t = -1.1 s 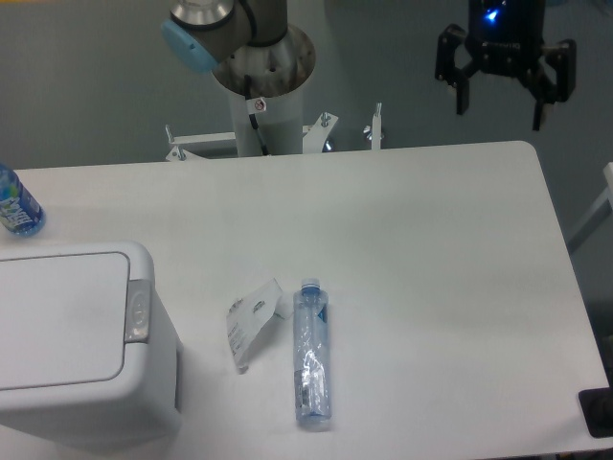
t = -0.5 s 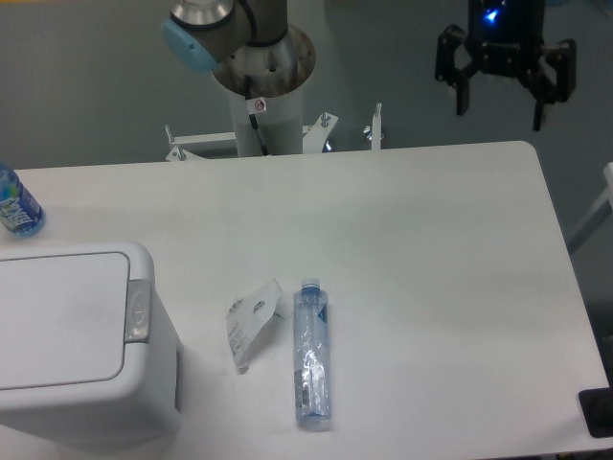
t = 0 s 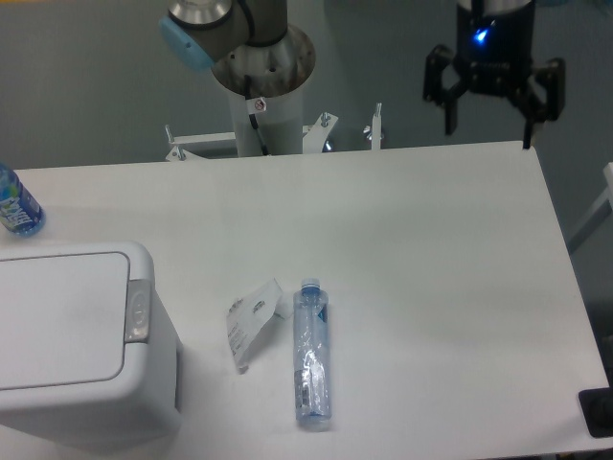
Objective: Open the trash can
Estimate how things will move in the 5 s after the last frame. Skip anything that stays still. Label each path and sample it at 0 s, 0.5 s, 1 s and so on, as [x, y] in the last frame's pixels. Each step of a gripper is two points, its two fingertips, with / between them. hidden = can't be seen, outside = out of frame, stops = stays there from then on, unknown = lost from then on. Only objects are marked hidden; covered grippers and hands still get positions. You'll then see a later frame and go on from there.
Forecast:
gripper: [531, 141]/[459, 128] [479, 195]/[406, 184] [397, 270]/[322, 264] [312, 300]/[236, 302] [260, 314]/[184, 313] [240, 316]/[164, 314] [231, 317]/[156, 314] [220, 319]/[144, 315] stops

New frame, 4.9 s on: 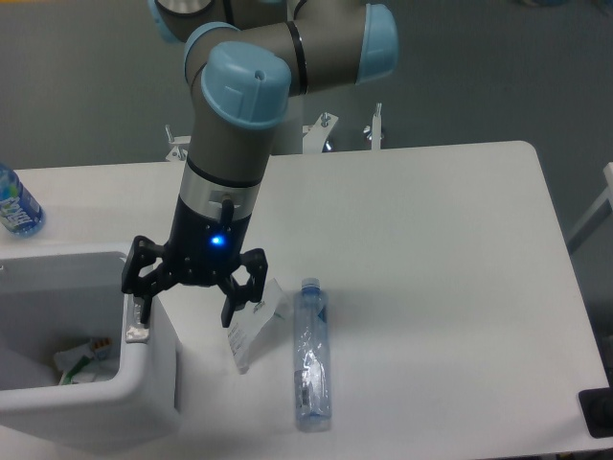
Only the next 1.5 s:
gripper: [222, 324]/[146, 319] [237, 329]/[151, 320] [392, 296]/[303, 304] [459, 260]/[377, 258]

